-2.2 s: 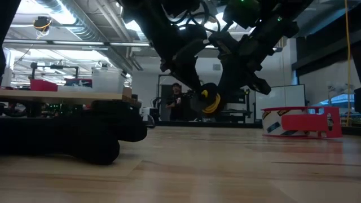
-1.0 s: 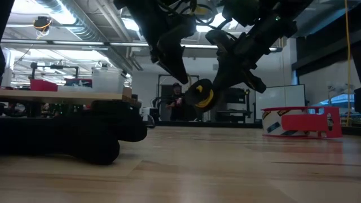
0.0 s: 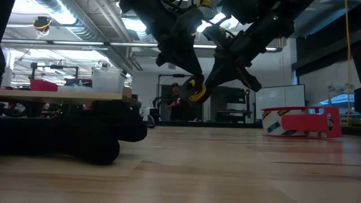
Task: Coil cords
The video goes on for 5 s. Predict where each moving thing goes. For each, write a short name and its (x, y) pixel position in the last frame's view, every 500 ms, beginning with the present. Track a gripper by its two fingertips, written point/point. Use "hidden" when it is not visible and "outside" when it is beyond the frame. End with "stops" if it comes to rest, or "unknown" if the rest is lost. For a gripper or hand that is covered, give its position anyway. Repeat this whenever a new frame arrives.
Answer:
black cord spool: (194, 91) (191, 85) (189, 84) (188, 83) (187, 82) (187, 82) (186, 79) (185, 76) (183, 73) (188, 66) (216, 31)
yellow cord: (197, 93) (193, 87) (191, 86) (191, 85) (189, 83) (189, 83) (194, 79) (200, 75) (207, 70) (208, 65) (235, 30)
robot's left gripper: (199, 73)/(199, 73) (204, 69)/(204, 69) (200, 72)/(200, 72) (200, 72)/(200, 71) (200, 71)/(200, 70) (200, 71)/(200, 71) (198, 72)/(198, 72) (196, 74)/(199, 72) (186, 79)/(188, 78) (140, 71)/(141, 71) (91, 38)/(92, 38)
robot's right gripper: (206, 87)/(206, 88) (201, 82)/(201, 82) (200, 81)/(200, 81) (199, 80)/(199, 80) (198, 79)/(199, 79) (198, 78)/(198, 78) (196, 74)/(196, 75) (195, 73)/(195, 73) (194, 72)/(194, 72) (197, 68)/(197, 68) (225, 29)/(225, 30)

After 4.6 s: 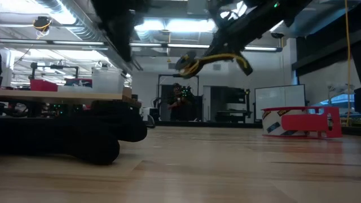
black cord spool: (189, 65) (222, 23) (236, 31) (249, 38) (255, 49) (254, 45) (250, 45) (230, 61) (202, 78) (174, 96) (185, 113)
yellow cord: (208, 64) (242, 22) (254, 33) (266, 44) (271, 55) (269, 53) (266, 54) (249, 66) (223, 81) (197, 96) (208, 112)
robot's left gripper: (129, 60)/(129, 61) (84, 42)/(85, 42) (79, 58)/(79, 58) (87, 48)/(88, 48) (95, 32)/(95, 32) (106, 55)/(107, 54) (115, 63)/(115, 62) (142, 67)/(143, 67) (143, 68)/(143, 68) (142, 73)/(142, 73) (143, 74)/(143, 74)
robot's right gripper: (200, 62)/(200, 63) (232, 23)/(232, 24) (259, 25)/(259, 25) (262, 45)/(262, 46) (264, 53)/(264, 54) (262, 44)/(262, 44) (258, 52)/(258, 53) (235, 53)/(235, 54) (196, 66)/(196, 66) (190, 98)/(190, 99) (202, 120)/(203, 121)

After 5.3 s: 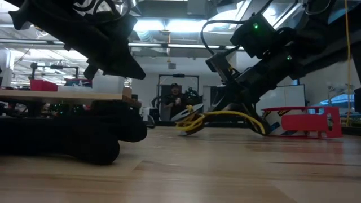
black cord spool: (190, 120) (187, 129) stops
yellow cord: (212, 120) (193, 132) stops
robot's left gripper: (144, 76)/(145, 76) (144, 76)/(144, 76) (140, 66)/(140, 66) (105, 26)/(105, 26) (86, 22)/(86, 22) (91, 11)/(91, 11) (92, 43)/(92, 43) (100, 37)/(100, 37) (105, 62)/(105, 62) (103, 74)/(103, 74) (103, 74)/(103, 74)
robot's right gripper: (205, 124)/(205, 124) (203, 121)/(211, 132) (202, 113)/(210, 125) (213, 31)/(215, 45) (252, 30)/(253, 40) (271, 34)/(271, 45) (276, 54)/(276, 64) (275, 63)/(274, 74) (275, 74)/(276, 83) stops

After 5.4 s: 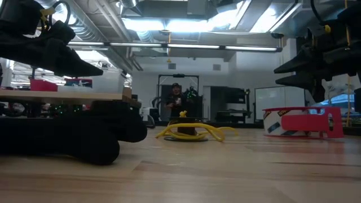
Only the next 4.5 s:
robot's right gripper: (275, 75)/(276, 84) (277, 59)/(277, 70) (280, 49)/(279, 60) stops

